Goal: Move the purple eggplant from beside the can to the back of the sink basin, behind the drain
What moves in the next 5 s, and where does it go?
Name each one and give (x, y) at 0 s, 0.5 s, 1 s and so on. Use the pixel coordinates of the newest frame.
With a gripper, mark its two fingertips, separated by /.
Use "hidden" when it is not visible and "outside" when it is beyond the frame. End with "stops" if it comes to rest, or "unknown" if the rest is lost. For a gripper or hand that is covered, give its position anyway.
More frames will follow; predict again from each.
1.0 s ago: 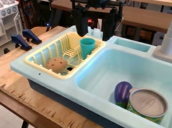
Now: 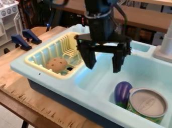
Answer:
purple eggplant: (123, 95) (123, 95) (123, 95) (123, 95) (127, 90) (139, 79) (152, 67) (134, 68) (124, 72) (124, 74) (124, 76)
black robot gripper: (91, 68)/(116, 72) (100, 76)/(124, 76) (103, 82)/(127, 80) (113, 94)/(136, 92) (116, 93)/(137, 92) (128, 79)/(149, 83) (139, 66)/(160, 73) (126, 67)/(141, 75) (118, 69)/(128, 80) (118, 63)/(129, 75) (119, 57)/(129, 70)

